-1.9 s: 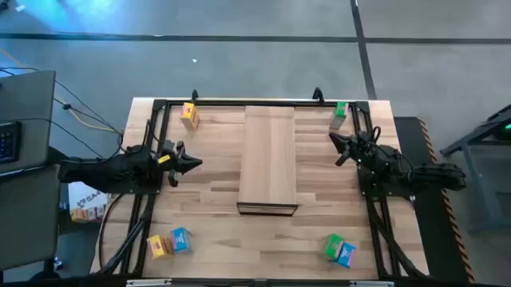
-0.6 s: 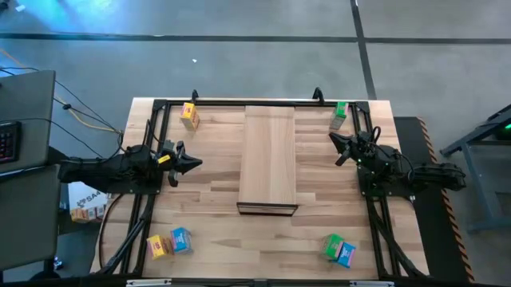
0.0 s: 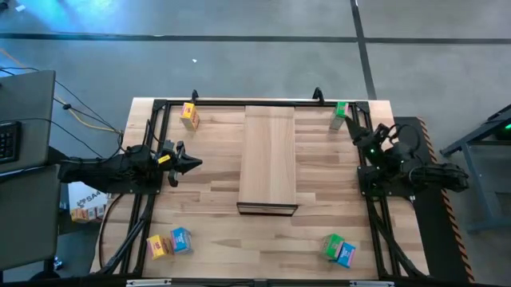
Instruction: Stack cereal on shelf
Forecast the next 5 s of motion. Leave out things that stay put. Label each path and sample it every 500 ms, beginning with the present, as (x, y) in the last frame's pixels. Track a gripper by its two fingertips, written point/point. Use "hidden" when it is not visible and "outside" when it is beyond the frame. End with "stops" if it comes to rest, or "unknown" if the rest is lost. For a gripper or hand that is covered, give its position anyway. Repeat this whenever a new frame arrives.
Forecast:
green cereal box: (339, 116) (339, 116) (339, 116) (339, 116) (339, 116) (339, 116) (340, 116) (331, 110) (314, 111) (299, 116) (293, 117)
robot's right gripper: (346, 117)/(346, 117) (332, 98)/(347, 96) (333, 97)/(351, 96) (335, 103)/(352, 107) (335, 107)/(351, 110) (333, 110)/(348, 113) (336, 113)/(345, 114) (339, 108)/(346, 108) (315, 111)/(319, 108) (293, 117)/(299, 113) (287, 117)/(295, 115)

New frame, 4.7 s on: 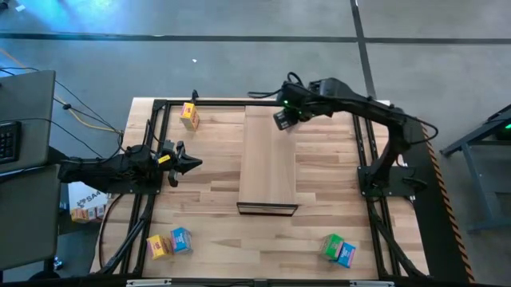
robot's right gripper: (290, 117)/(297, 113) (287, 116)/(295, 115) (288, 112)/(296, 112) (287, 113)/(295, 113) (283, 113)/(296, 112) (281, 108)/(294, 107) (282, 93)/(296, 91) (305, 98)/(312, 95) (312, 114)/(312, 114) (298, 123)/(298, 123) (295, 126)/(295, 126)

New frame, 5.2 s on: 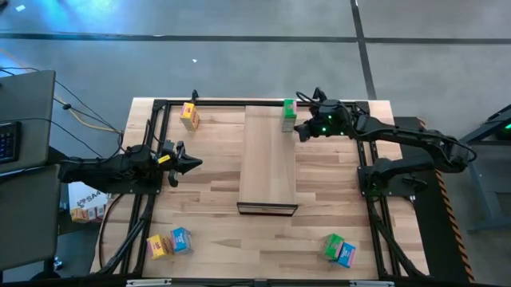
robot's left gripper: (202, 163)/(202, 163) (202, 163)/(202, 163) (202, 163)/(202, 163) (202, 163)/(202, 163) (199, 153)/(199, 154) (208, 142)/(208, 149) (215, 148)/(216, 155) stops
robot's right gripper: (294, 128)/(294, 128) (303, 132)/(303, 132) (304, 146)/(304, 146) (300, 151)/(300, 151) (295, 148)/(295, 148) (295, 151)/(295, 151) (295, 159)/(295, 159) (310, 204)/(310, 204) (323, 226)/(324, 225) (332, 245)/(344, 242) (326, 249)/(341, 248)

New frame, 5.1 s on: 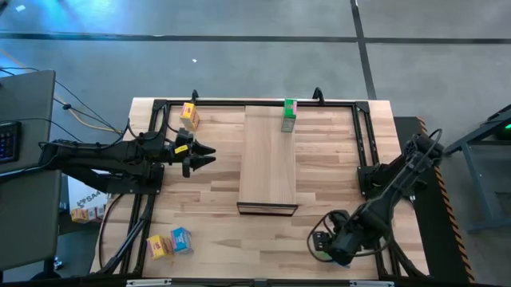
green cereal box: (331, 246) hidden hidden hidden hidden hidden hidden hidden (327, 252) (305, 211) (281, 163)
robot's left gripper: (216, 152)/(216, 159) (216, 152)/(216, 159) (216, 152)/(216, 159) (216, 152)/(216, 159) (216, 152)/(216, 159) (216, 152)/(216, 159) (216, 152)/(216, 159) (216, 152)/(216, 159) (216, 152)/(216, 159) (213, 146)/(210, 155) (204, 128)/(202, 139)
robot's right gripper: (326, 250)/(341, 250) (328, 247)/(342, 247) (327, 245)/(342, 245) (323, 241)/(337, 239) (328, 239)/(342, 237) (324, 237)/(339, 237) (322, 239)/(336, 239) (321, 239)/(333, 239) (331, 244)/(337, 242) (312, 203)/(314, 203) (282, 157)/(286, 157)

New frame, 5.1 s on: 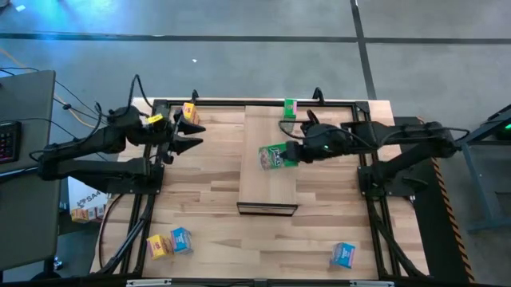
green cereal box: (279, 156) (288, 150) (288, 150) (290, 150) (290, 149) (287, 148) (283, 150) (284, 150) (284, 150) (283, 148) (276, 140)
robot's left gripper: (207, 130)/(205, 140) (243, 144)/(242, 153) (271, 156)/(271, 157) (277, 152)/(277, 152) (277, 148)/(277, 148) (275, 147)/(275, 147) (266, 137)/(266, 137) (247, 131)/(247, 131) (231, 120)/(231, 120) (229, 116)/(229, 116) (229, 116)/(229, 116)
robot's right gripper: (282, 155)/(286, 155) (291, 149)/(295, 148) (290, 149)/(295, 148) (291, 150)/(296, 149) (288, 148)/(296, 148) (286, 147)/(296, 146) (286, 144)/(295, 143) (302, 141)/(310, 138) (290, 183)/(291, 183) (289, 159)/(289, 159) (282, 152)/(282, 152)

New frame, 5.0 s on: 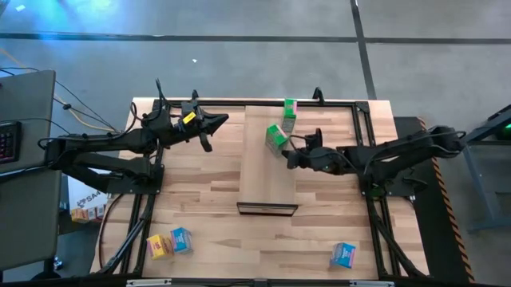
green cereal box: (276, 140) (272, 136) (269, 130) (268, 123) (267, 116) stops
robot's left gripper: (229, 116)/(229, 116) (229, 116)/(229, 116) (229, 122)/(229, 122) (230, 133)/(230, 133) (240, 125)/(240, 125) (257, 116)/(257, 116) (264, 116)/(264, 116) (250, 113)/(250, 113) (236, 143)/(236, 143) (229, 161)/(229, 161) (219, 166)/(214, 179)
robot's right gripper: (282, 152)/(282, 152) (277, 145)/(277, 145) (267, 140)/(267, 140) (267, 131)/(267, 131) (264, 130)/(264, 130) (280, 150)/(280, 150) (283, 151)/(283, 151) (291, 151)/(291, 151) (310, 151)/(310, 151) (310, 151)/(310, 151) (309, 149)/(311, 147)

